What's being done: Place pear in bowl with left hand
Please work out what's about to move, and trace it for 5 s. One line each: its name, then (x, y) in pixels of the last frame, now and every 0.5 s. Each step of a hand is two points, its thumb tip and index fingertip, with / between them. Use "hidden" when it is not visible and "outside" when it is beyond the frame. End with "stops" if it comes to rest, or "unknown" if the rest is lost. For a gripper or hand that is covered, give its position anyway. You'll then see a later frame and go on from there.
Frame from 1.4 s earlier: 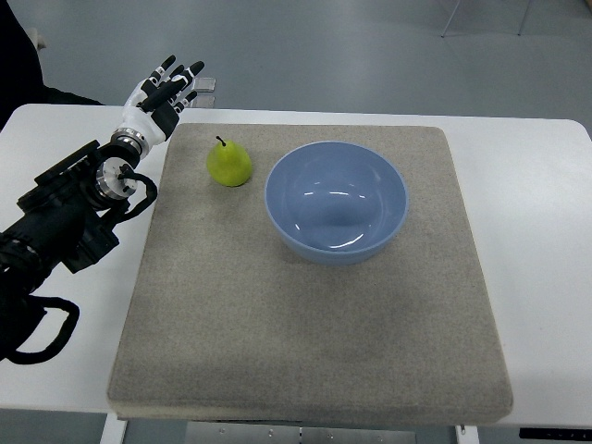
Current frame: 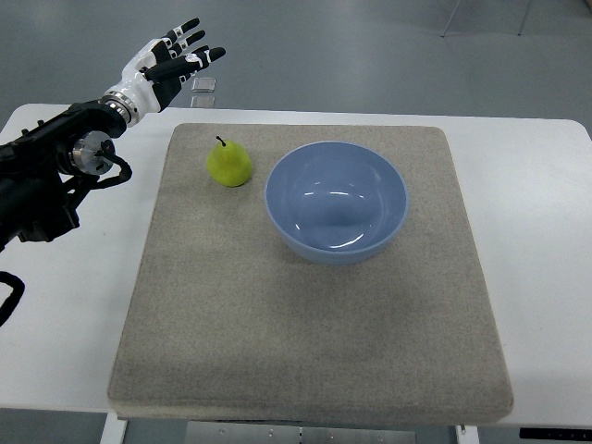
green pear: (229, 164) (229, 164) (229, 164) (229, 164) (230, 164) (230, 166) (229, 169) (232, 167) (250, 136) (299, 117) (333, 150)
black and white robot hand: (223, 51)/(197, 21) (225, 98)/(227, 46) (225, 137)/(248, 74) (222, 165)/(256, 107) (221, 185)/(261, 132) (222, 192)/(259, 144) (226, 191)/(255, 156) (230, 189)/(253, 157) (250, 159)/(273, 125) (296, 144)/(324, 105) (327, 179)/(363, 140)

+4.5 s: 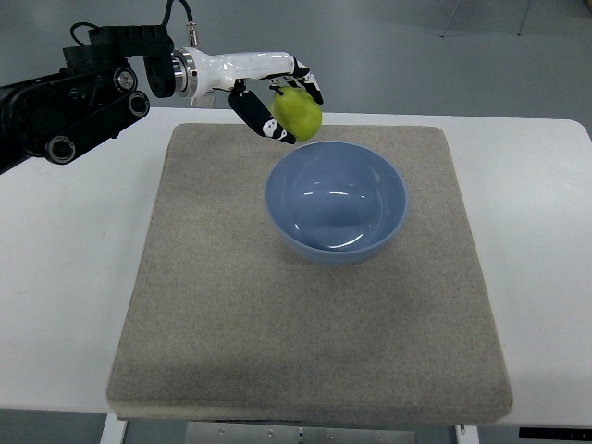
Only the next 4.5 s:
green pear: (296, 115) (334, 148) (325, 184) (321, 197) (323, 211) (325, 218) stops
black and white robot hand: (293, 142)/(321, 103) (327, 176)/(363, 137) (318, 210)/(353, 175) (315, 223)/(349, 189) (320, 202)/(367, 141) (306, 146)/(339, 67) (264, 70)/(251, 3) (215, 53)/(182, 24) (186, 61)/(158, 52) (186, 59)/(157, 49)

